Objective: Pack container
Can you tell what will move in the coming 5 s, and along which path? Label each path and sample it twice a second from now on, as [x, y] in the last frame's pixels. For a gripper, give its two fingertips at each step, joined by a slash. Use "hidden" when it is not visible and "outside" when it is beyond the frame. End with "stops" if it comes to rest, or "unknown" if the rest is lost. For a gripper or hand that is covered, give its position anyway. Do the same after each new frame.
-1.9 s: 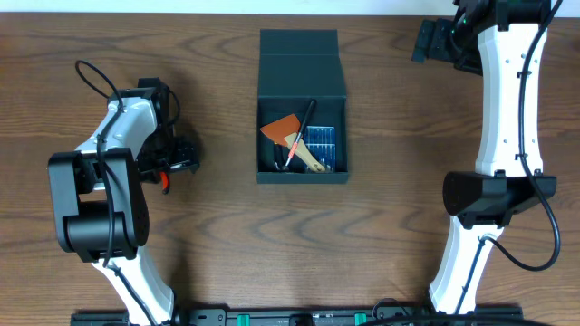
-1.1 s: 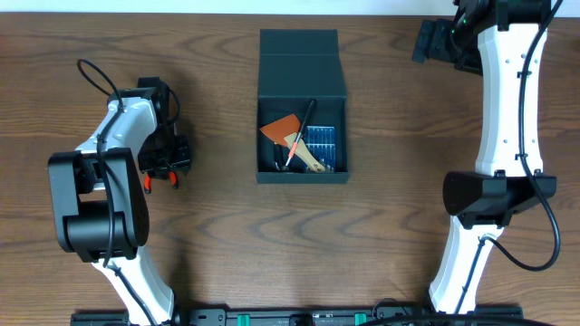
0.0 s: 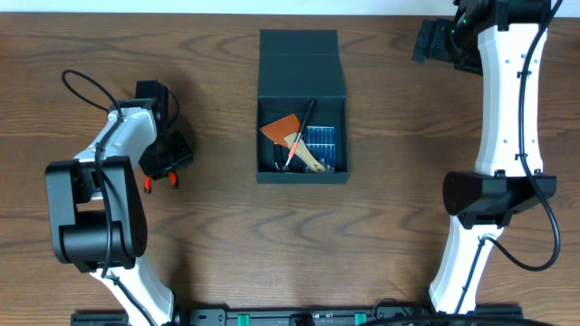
robot's left gripper: [167, 175]/[184, 167] [170, 176]/[179, 171] [171, 175]/[177, 172] [173, 174]/[174, 174] [171, 176]/[172, 176] [165, 143]/[165, 142] [244, 118]/[245, 118] [285, 131]/[285, 131] [285, 141]/[286, 142] [290, 143]/[291, 144] [292, 144]/[293, 145]

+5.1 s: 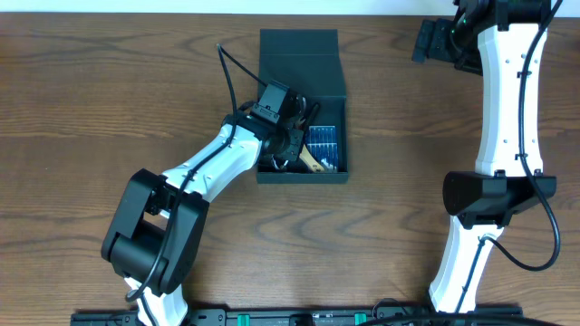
robot's left gripper: [293, 144]/[294, 145] [292, 147]/[295, 148] [285, 152]/[304, 160] [297, 107]/[317, 116] [190, 106]/[219, 99] [169, 117]/[194, 105] [182, 107]/[183, 107] [218, 61]/[218, 61] [240, 72]/[240, 72] [237, 77]/[237, 77] [243, 81]/[244, 81]
robot's right gripper: [422, 56]/[472, 68] [422, 56]/[472, 68] [422, 56]/[472, 68] [422, 56]/[472, 68] [422, 56]/[472, 68] [422, 56]/[472, 68] [439, 60]/[449, 62] [409, 29]/[409, 29] [377, 83]/[377, 83] [366, 90]/[366, 90] [358, 89]/[358, 89]

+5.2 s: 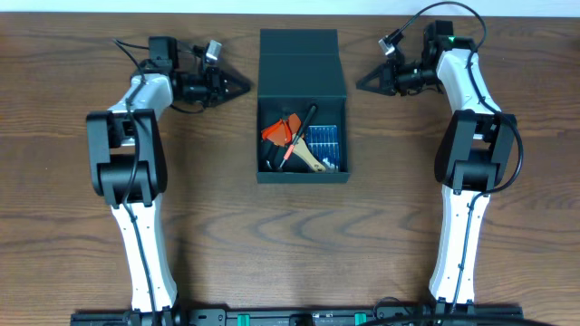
dark green box with hinged lid: [302, 107] [302, 107] [302, 107] [302, 107] [303, 103] [304, 96] [306, 88] [307, 86] [307, 103] [304, 144] [304, 137]
robot's left gripper: [250, 88]/[250, 88] [257, 91]/[258, 91] [258, 91]/[258, 91] [263, 91]/[263, 91] [266, 77]/[266, 76] [268, 73]/[268, 72] [268, 58]/[268, 58] [268, 51]/[268, 51] [267, 47]/[267, 46] stops
robot's right gripper: [358, 84]/[358, 84] [358, 75]/[358, 75] [354, 86]/[354, 86] [333, 91]/[333, 91] [330, 88]/[330, 88] [330, 86]/[330, 86] [337, 73]/[337, 73] [341, 70]/[341, 70] [338, 70]/[338, 70] [328, 77]/[328, 77] [340, 65]/[348, 65]

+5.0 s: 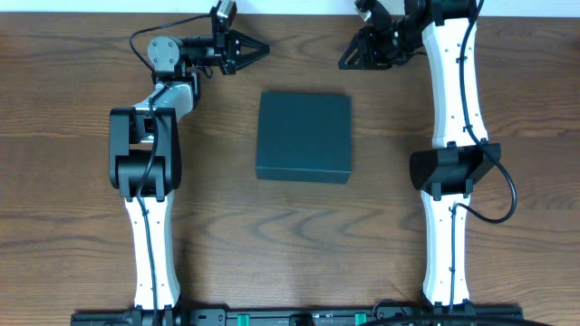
robot's left gripper: [267, 46]/[267, 46] [234, 32]/[234, 32] outside outside outside outside outside outside stops
robot's right gripper: [340, 65]/[348, 65] [338, 65]/[362, 64] [327, 64]/[327, 64] [296, 118]/[296, 118] [308, 144]/[308, 144] [306, 140]/[306, 140] [298, 129]/[316, 120] [318, 76]/[359, 63] [321, 75]/[363, 62] [321, 75]/[363, 62] [361, 40]/[419, 18]

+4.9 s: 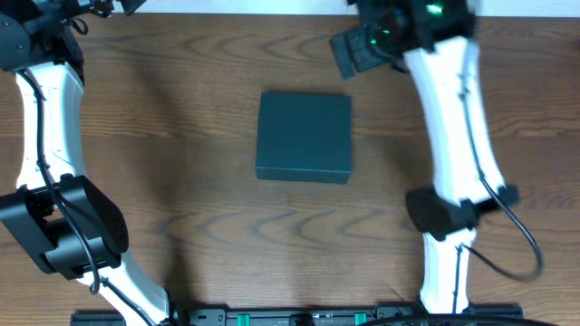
robot's left gripper: outside outside outside outside outside outside outside outside outside outside [32, 40]/outside
robot's right gripper: [347, 54]/[398, 35] [469, 19]/outside [444, 142]/[514, 136] [406, 177]/[459, 168] [404, 179]/[453, 174] [399, 180]/[446, 176] [396, 183]/[442, 180] stops

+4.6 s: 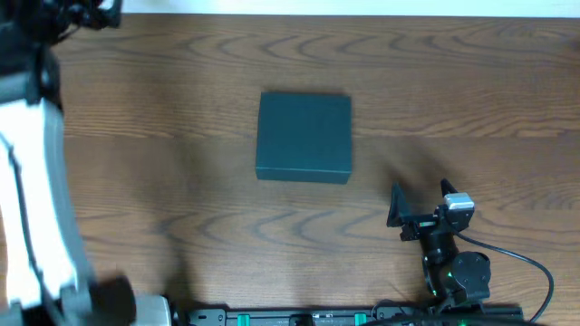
robot's left gripper: outside [17, 54]/[62, 12] [0, 117]/[64, 81] [56, 169]/[108, 146] [110, 174]/[154, 160] [127, 175]/[169, 164] [130, 181]/[171, 169] [133, 186]/[174, 174] [136, 189]/[179, 179] stops

